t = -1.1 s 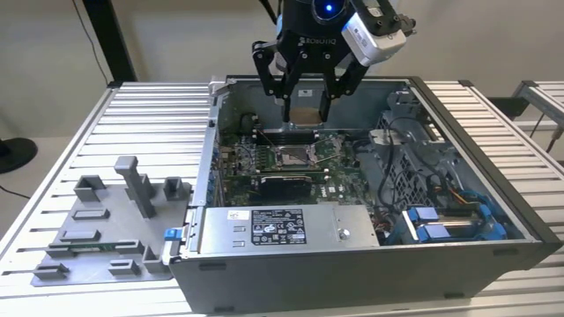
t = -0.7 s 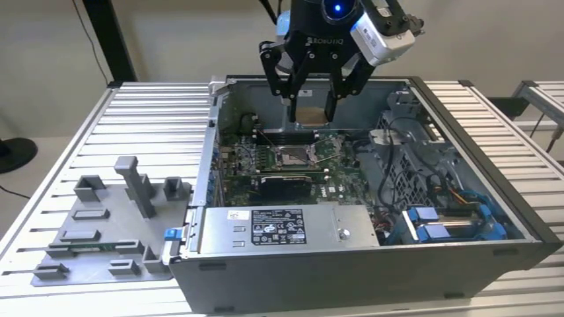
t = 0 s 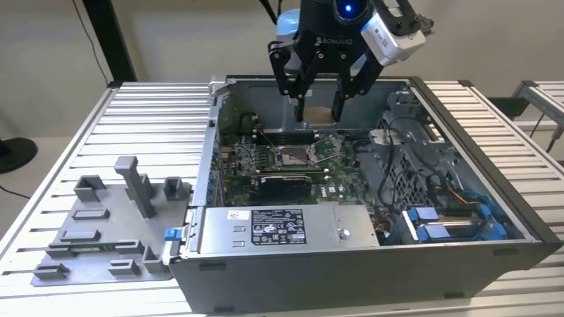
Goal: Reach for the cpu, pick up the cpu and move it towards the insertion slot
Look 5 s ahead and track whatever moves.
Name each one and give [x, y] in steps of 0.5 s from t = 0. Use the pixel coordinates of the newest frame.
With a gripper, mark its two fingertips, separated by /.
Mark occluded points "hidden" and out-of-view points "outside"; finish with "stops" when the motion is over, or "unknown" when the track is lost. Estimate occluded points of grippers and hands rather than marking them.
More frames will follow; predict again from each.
square silver CPU chip: [318, 116] [325, 116] [330, 115] [331, 115] [332, 115] [332, 115] [331, 112] [329, 107] [326, 102] [322, 98] [318, 95]
black robot gripper: [300, 121]/[337, 121] [306, 121]/[343, 120] [311, 121]/[348, 120] [312, 120]/[349, 120] [313, 120]/[350, 120] [314, 120]/[351, 120] [313, 116]/[349, 116] [311, 111]/[346, 111] [308, 105]/[342, 105] [305, 101]/[337, 101] [301, 98]/[333, 98]

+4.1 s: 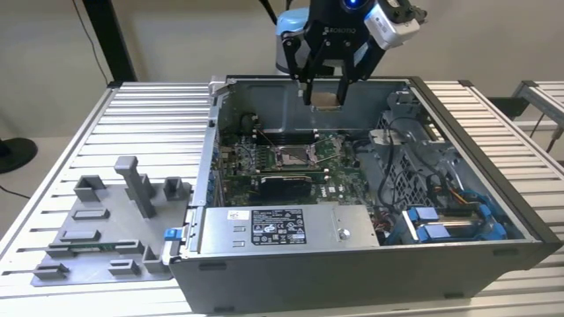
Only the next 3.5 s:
square silver CPU chip: [325, 101] [321, 98] [317, 94] [313, 91] [308, 87] [306, 83] [304, 80] [303, 79]
black robot gripper: [308, 104]/[341, 104] [304, 101]/[336, 101] [300, 97]/[332, 97] [297, 94]/[327, 94] [293, 91]/[323, 91] [292, 87]/[320, 87] [290, 83]/[318, 83] [289, 82]/[317, 82]

